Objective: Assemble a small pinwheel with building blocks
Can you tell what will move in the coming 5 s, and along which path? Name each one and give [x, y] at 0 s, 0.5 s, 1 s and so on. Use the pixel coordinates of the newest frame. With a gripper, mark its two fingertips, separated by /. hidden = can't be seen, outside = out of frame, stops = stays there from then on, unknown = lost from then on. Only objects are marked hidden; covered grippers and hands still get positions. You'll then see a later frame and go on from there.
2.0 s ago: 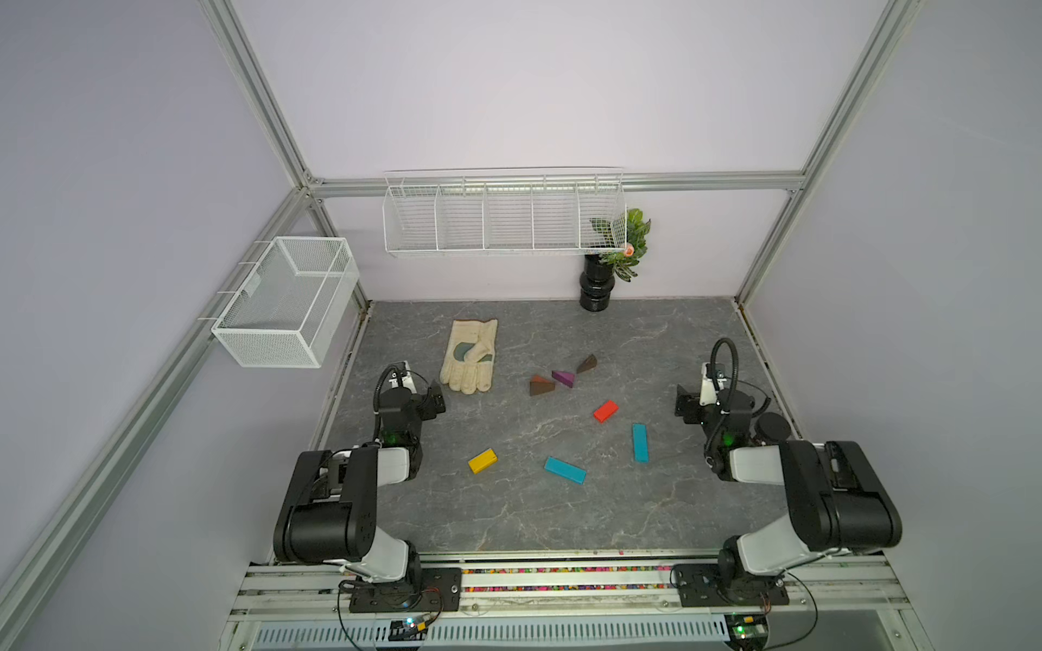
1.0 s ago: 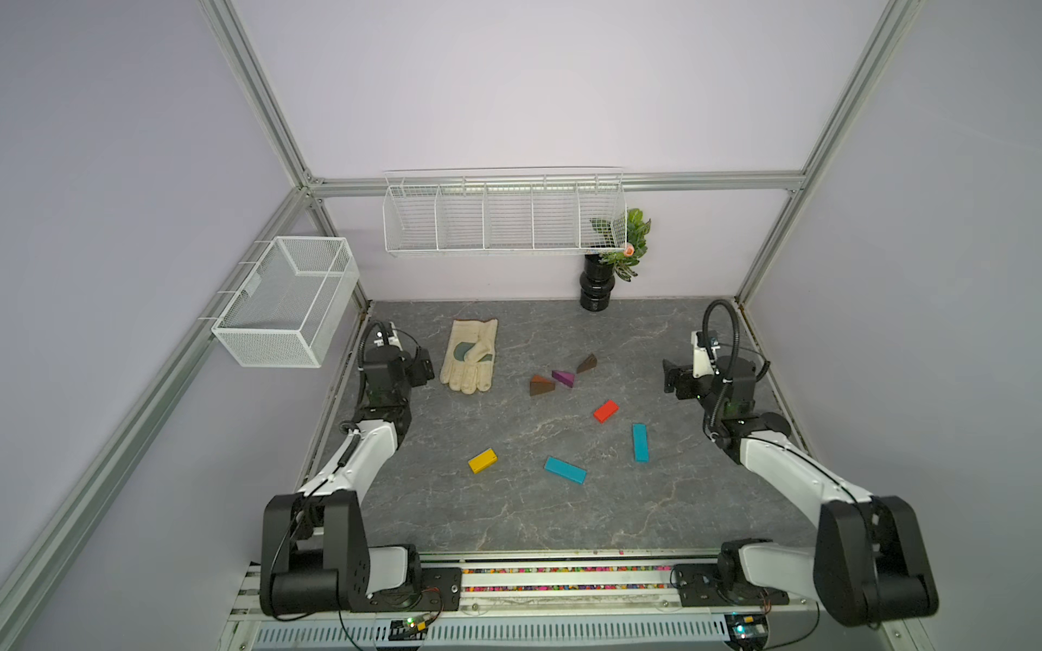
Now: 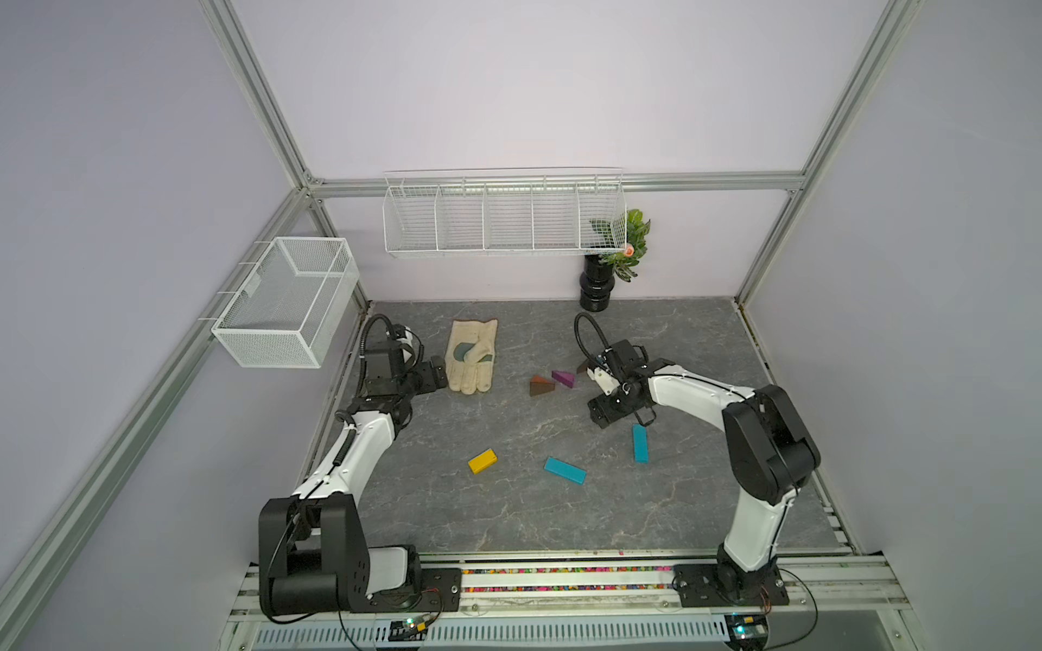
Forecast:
robot's left gripper: [407, 369]/[443, 362] [408, 369]/[445, 362] [410, 370]/[446, 362] [409, 371]/[445, 361] [380, 376]/[416, 358] [371, 387]/[406, 366] [371, 388]/[406, 366] [374, 388]/[409, 367] stops
robot's right gripper: [593, 419]/[618, 405] [595, 412]/[615, 405] [570, 412]/[593, 408] [546, 413]/[579, 403] [479, 452]/[512, 432] [464, 464]/[495, 444] [478, 470]/[497, 457] [553, 449]/[574, 443] [570, 438]/[592, 436] [572, 431]/[593, 429] [569, 429]/[591, 426]

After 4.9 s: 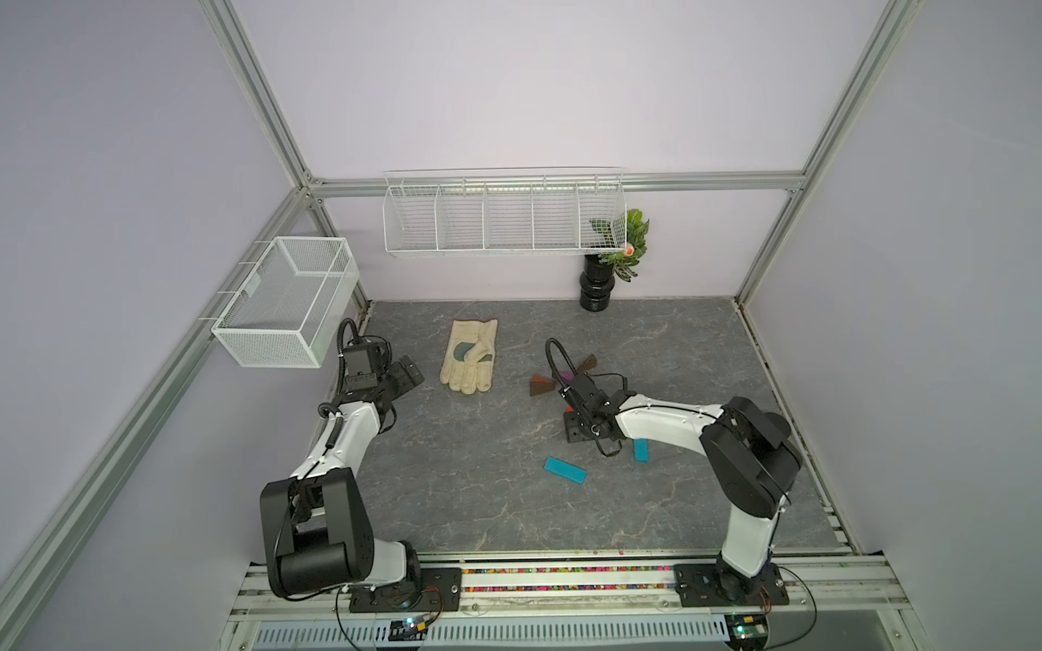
robot's right gripper: [569, 429]/[591, 426] [565, 428]/[592, 424] [569, 425]/[601, 421] [564, 417]/[599, 413] [563, 422]/[596, 417] [560, 419]/[590, 415] [562, 419]/[590, 415] [563, 409]/[597, 405] [581, 437]/[589, 436] stops

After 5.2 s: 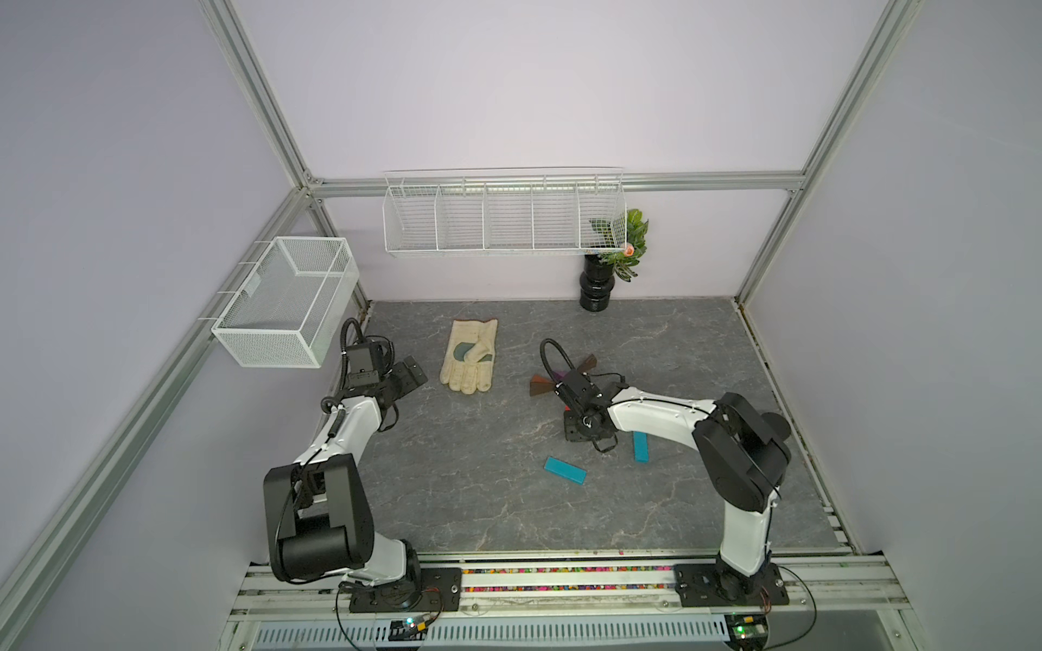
robot's left gripper: [386, 389]/[419, 369] [386, 390]/[419, 370] [409, 384]/[444, 371] [490, 382]/[521, 384] [504, 379]/[532, 380] [514, 378]/[542, 379] [520, 382]/[546, 388] [532, 381]/[554, 389] [538, 396]/[549, 402] [536, 422]/[543, 427] [543, 432]/[550, 439]
robot's right gripper: [578, 431]/[584, 431] [577, 429]/[583, 429] [573, 423]/[595, 422] [631, 419]/[657, 422] [657, 430]/[683, 438] [659, 432]/[686, 440] [660, 436]/[686, 444] [660, 440]/[686, 448] [661, 442]/[686, 450] [661, 448]/[687, 456] [661, 451]/[687, 460]

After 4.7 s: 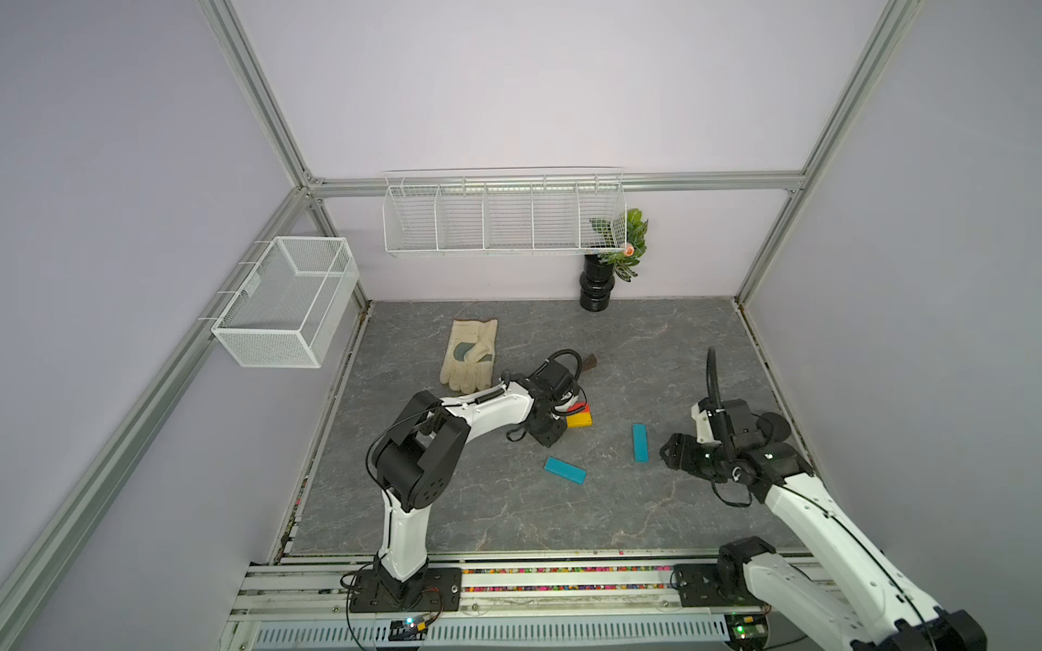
robot's left gripper: [545, 431]/[551, 437] [540, 429]/[551, 441] [529, 422]/[554, 447] [482, 379]/[524, 390] [424, 387]/[468, 378] [430, 401]/[472, 390] [433, 402]/[475, 392] [437, 403]/[477, 392] stops
robot's right gripper: [661, 452]/[687, 461] [661, 452]/[687, 460] [663, 435]/[691, 440] [588, 384]/[608, 373] [542, 380]/[554, 366] [525, 386]/[537, 370] [543, 384]/[552, 374] [565, 378]/[572, 373] [553, 385]/[558, 381] stops

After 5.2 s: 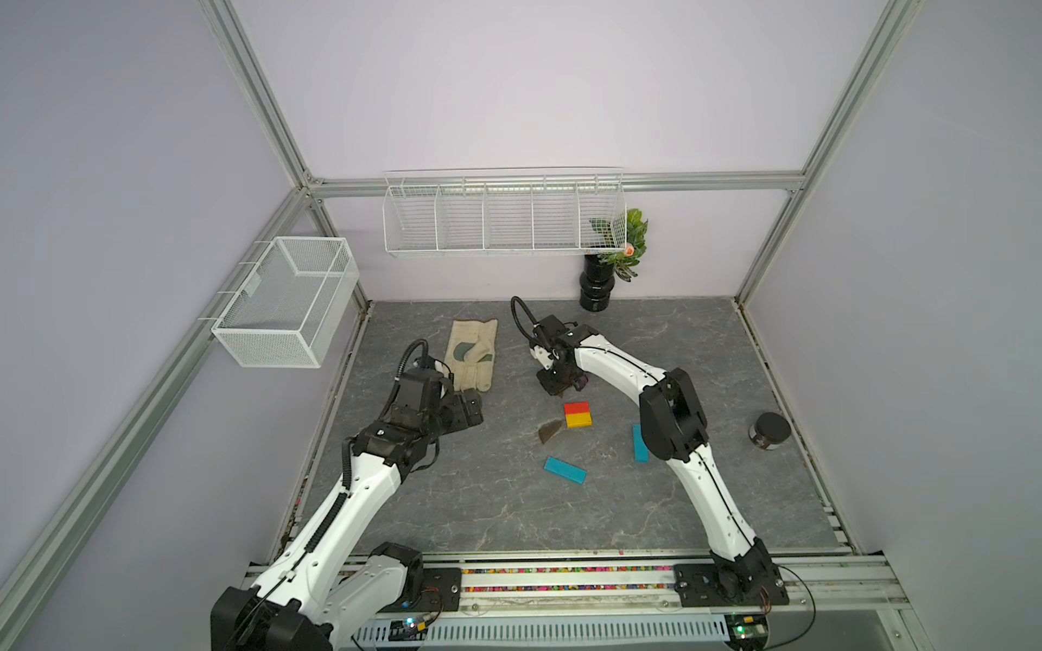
robot's left gripper: [438, 411]/[479, 400] [438, 413]/[479, 402] [443, 403]/[483, 393] [457, 379]/[497, 374] [492, 369]/[532, 375] [513, 362]/[548, 378] [538, 347]/[560, 372] [558, 354]/[576, 379] [573, 355]/[590, 380] [579, 364]/[588, 373] [578, 354]/[595, 364]
robot's right gripper: [551, 390]/[557, 387] [546, 393]/[557, 387] [545, 387]/[565, 377] [569, 369]/[591, 358] [586, 381]/[606, 373] [596, 368]/[615, 364] [636, 359]/[660, 359] [674, 385]/[700, 390] [691, 397]/[717, 405] [696, 402]/[722, 410] [697, 410]/[723, 418]

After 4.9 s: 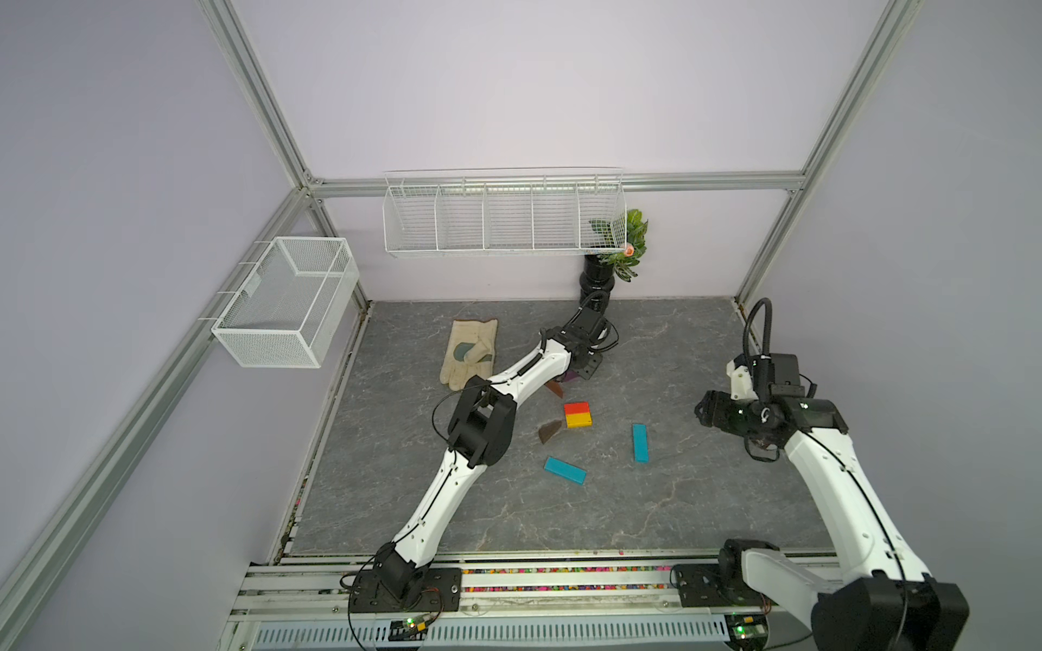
robot's left gripper: [578, 358]/[592, 368] [571, 360]/[588, 369] [571, 370]/[580, 375] [582, 375]/[588, 377] [587, 380]/[594, 382] [584, 386]/[598, 390] [587, 370]/[607, 374] [590, 336]/[610, 342] [593, 349]/[611, 355] [596, 352]/[612, 357] [597, 360]/[607, 363]

